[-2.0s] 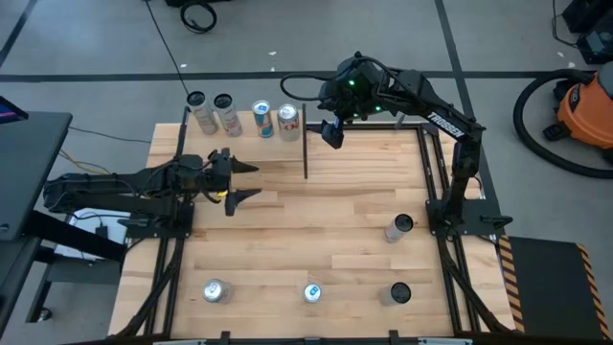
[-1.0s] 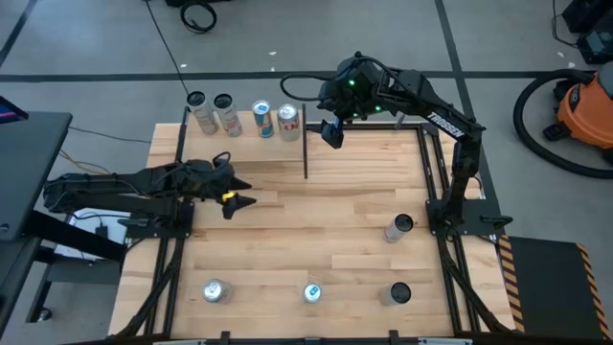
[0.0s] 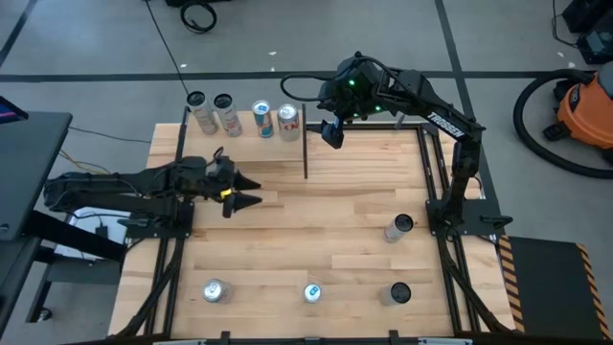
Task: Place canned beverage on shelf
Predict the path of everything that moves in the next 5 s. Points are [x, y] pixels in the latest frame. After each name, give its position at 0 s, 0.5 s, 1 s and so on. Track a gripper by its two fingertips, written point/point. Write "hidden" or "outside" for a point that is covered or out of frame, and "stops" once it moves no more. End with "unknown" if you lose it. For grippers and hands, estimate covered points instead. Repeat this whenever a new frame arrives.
robot's left gripper: [261, 186]/[262, 199] [259, 208]/[252, 227] [246, 223]/[243, 242] [237, 247]/[235, 265] [240, 257]/[241, 275] [230, 271]/[234, 289] [216, 276]/[225, 292] [209, 281]/[220, 297] [209, 285]/[219, 302] [210, 283]/[221, 299] [223, 267]/[232, 282]
robot's right gripper: [310, 131]/[317, 110] [310, 131]/[317, 110] [310, 131]/[317, 110] [310, 131]/[317, 110] [309, 131]/[318, 111] [308, 137]/[315, 117] [306, 148]/[312, 126] stops

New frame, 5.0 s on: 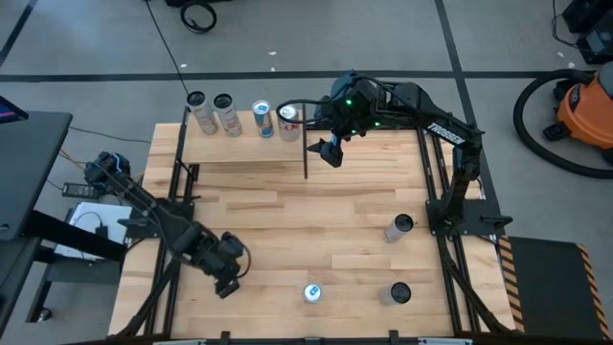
silver Diet Coke can: hidden hidden [251, 245] [251, 246] [251, 245] [250, 245] [248, 244] [245, 241] [242, 237] [240, 235] [239, 233]
robot's left gripper: [223, 267]/[232, 282] [242, 240]/[250, 255] [249, 231]/[257, 245] [251, 230]/[256, 248] [248, 229]/[254, 247] [246, 231]/[252, 249] [244, 231]/[250, 249] [239, 224]/[246, 242] stops

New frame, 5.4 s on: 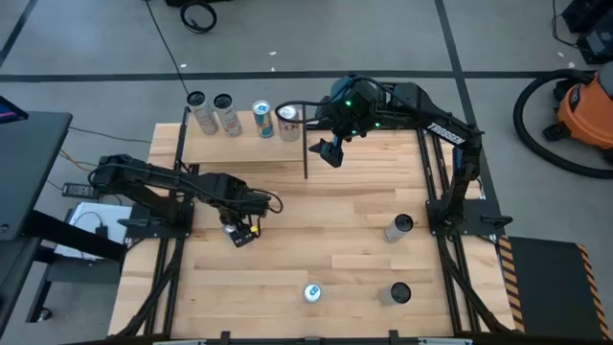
silver Diet Coke can: [238, 231] [239, 205] [241, 180] [242, 154] [243, 147] [244, 145] [246, 144] stops
robot's left gripper: [234, 218]/[242, 234] [241, 213]/[248, 229] [239, 184]/[248, 200] [234, 143]/[246, 157] [234, 131]/[245, 145] [238, 132]/[248, 147] [241, 129]/[250, 145] [244, 127]/[254, 143] stops
robot's right gripper: [309, 151]/[315, 130] [309, 153]/[316, 132] [307, 159]/[313, 138] [307, 159]/[313, 138] [306, 159]/[312, 137] [306, 158]/[312, 137] [306, 158]/[312, 137] [306, 158]/[312, 137] [306, 158]/[312, 137] [305, 158]/[311, 136] [288, 145]/[295, 123]

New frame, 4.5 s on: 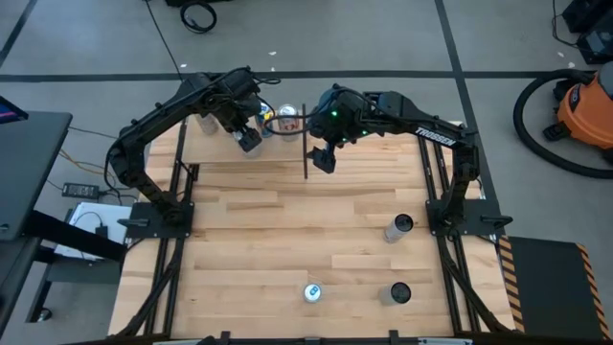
robot's left gripper: [243, 127]/[254, 142] [245, 126]/[256, 141] [243, 124]/[255, 139] [244, 125]/[256, 140] [246, 128]/[257, 142] [244, 124]/[258, 143] [244, 124]/[258, 143] [243, 116]/[257, 134] [235, 116]/[249, 135] [224, 110]/[239, 130] [214, 109]/[229, 129]
robot's right gripper: [305, 158]/[311, 136] [288, 145]/[295, 123] [271, 124]/[279, 101] [267, 117]/[275, 94] [267, 117]/[275, 94] [267, 117]/[275, 94] [267, 117]/[275, 94] [267, 117]/[275, 94] [263, 102]/[272, 79] [263, 114]/[270, 89] [254, 138]/[255, 112]

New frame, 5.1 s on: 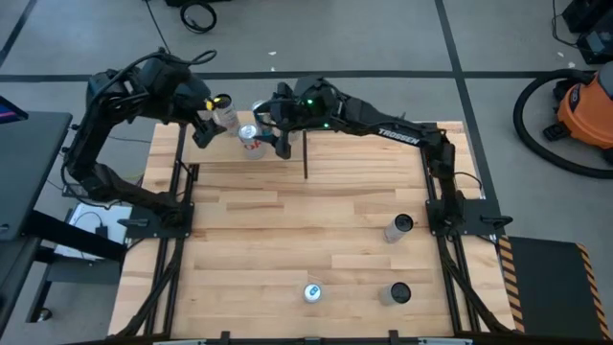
silver Diet Coke can: [252, 142] [252, 142] [252, 142] [252, 141] [252, 141] [253, 141] [256, 141] [260, 142] [265, 142] [272, 142] [277, 141]
robot's right gripper: [252, 138]/[254, 113] [248, 142]/[249, 120] [247, 142]/[249, 120] [248, 138]/[251, 118] [250, 141]/[253, 120] [250, 139]/[253, 123] [251, 139]/[255, 124] [260, 141]/[264, 126] [265, 140]/[270, 125] [274, 141]/[280, 126] [279, 140]/[285, 126]

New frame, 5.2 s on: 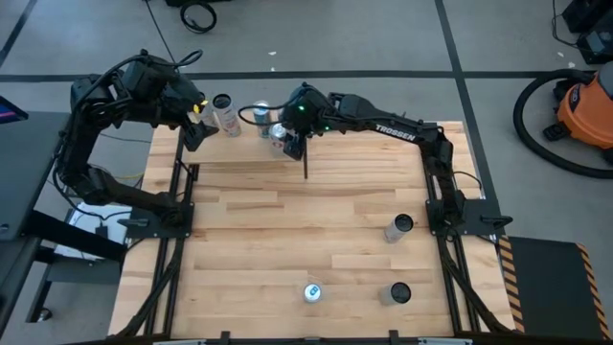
blue Red Bull can: [263, 119] [255, 110] stops
robot's left gripper: [204, 108]/[219, 130] [204, 108]/[219, 130] [204, 108]/[219, 130] [209, 111]/[223, 132] [228, 135]/[240, 155] [228, 141]/[240, 161] stops
robot's right gripper: [282, 140]/[288, 125] [288, 137]/[294, 122] [289, 136]/[295, 121] [294, 139]/[299, 123] [296, 144]/[301, 128] [286, 143]/[290, 126] [283, 148]/[286, 127] [279, 158]/[283, 135] [279, 155]/[284, 132] stops

